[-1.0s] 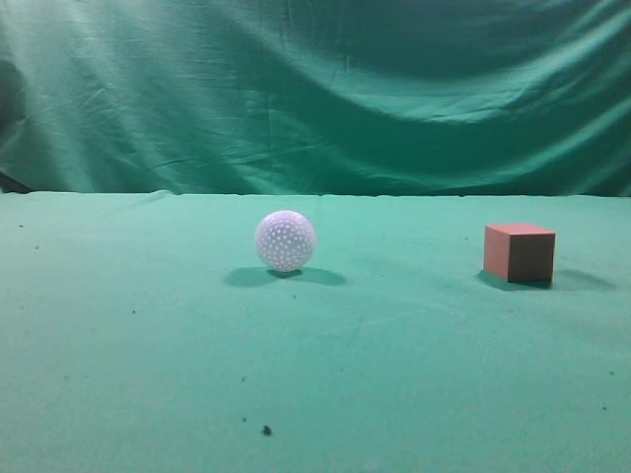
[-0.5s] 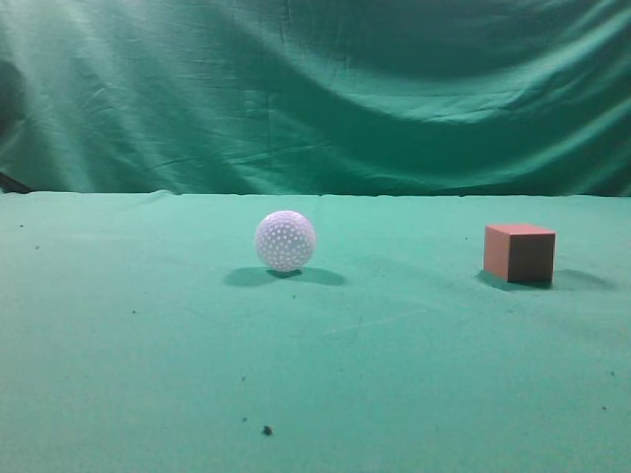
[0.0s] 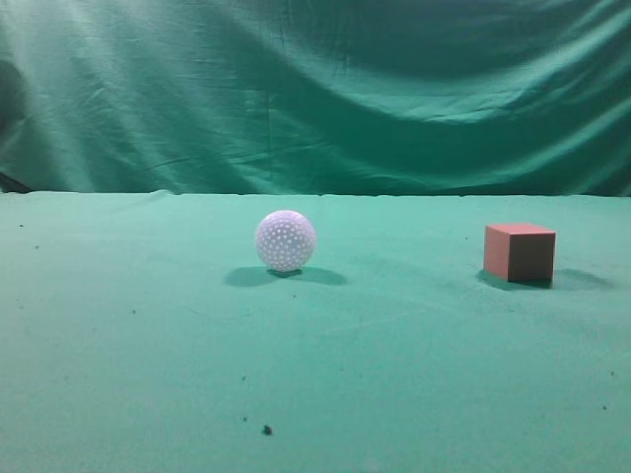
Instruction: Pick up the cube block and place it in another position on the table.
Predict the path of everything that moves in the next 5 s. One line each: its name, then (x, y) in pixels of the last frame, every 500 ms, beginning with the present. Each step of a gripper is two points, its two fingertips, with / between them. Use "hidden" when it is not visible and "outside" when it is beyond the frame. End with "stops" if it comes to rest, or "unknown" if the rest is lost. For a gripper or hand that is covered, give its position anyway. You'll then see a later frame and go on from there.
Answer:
red cube block: (520, 252) (520, 252) (520, 252) (519, 244) (518, 225) (514, 147) (501, 192) (496, 213) stops
black robot gripper: outside outside outside outside outside (492, 152)/(535, 147) (482, 196)/(519, 192) (488, 141)/(518, 140) outside outside outside

